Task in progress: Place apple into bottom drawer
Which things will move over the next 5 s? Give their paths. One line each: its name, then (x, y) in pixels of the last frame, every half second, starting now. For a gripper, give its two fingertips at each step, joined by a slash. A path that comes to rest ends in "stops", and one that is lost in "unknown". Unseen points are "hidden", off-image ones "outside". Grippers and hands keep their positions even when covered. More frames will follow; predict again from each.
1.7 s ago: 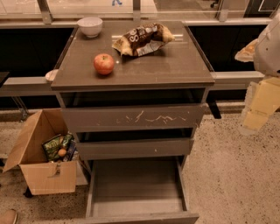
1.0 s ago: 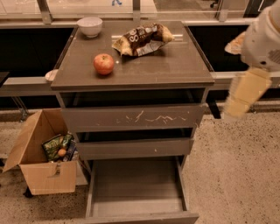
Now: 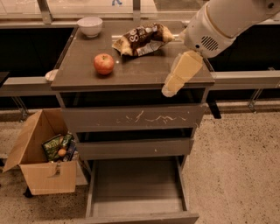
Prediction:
red apple: (104, 64) (104, 64) (104, 64) (104, 64) (104, 64) (104, 64) (104, 64) (103, 65) (99, 67) (105, 72) (111, 77)
robot gripper: (167, 94)/(175, 39) (150, 85)/(161, 39) (134, 80)/(146, 40) (121, 76)/(132, 40) (113, 75)/(122, 42) (105, 76)/(117, 44) (98, 77)/(112, 46) (93, 77)/(106, 51) (91, 73)/(96, 59) (97, 80)/(102, 64) (102, 87)/(108, 68)

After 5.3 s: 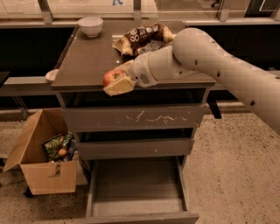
red apple: (115, 81) (115, 86) (121, 112) (126, 138) (128, 151) (132, 162) (140, 171) (139, 176) (139, 177) (141, 183) (143, 186)
robot gripper: (106, 91)/(112, 71) (106, 96)/(112, 77) (113, 123)/(118, 103) (119, 148)/(124, 129) (121, 160)/(127, 142) (125, 172)/(131, 153) (133, 181)/(138, 163) (133, 184)/(138, 167) (133, 185)/(138, 168) (138, 191)/(140, 174) (140, 194)/(140, 178)

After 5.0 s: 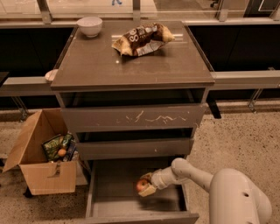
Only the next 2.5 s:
robot gripper: (140, 194)/(140, 178) (138, 196)/(138, 179) (137, 195)/(137, 179) (137, 194)/(137, 178) (139, 197)/(141, 174) (141, 201)/(145, 170)

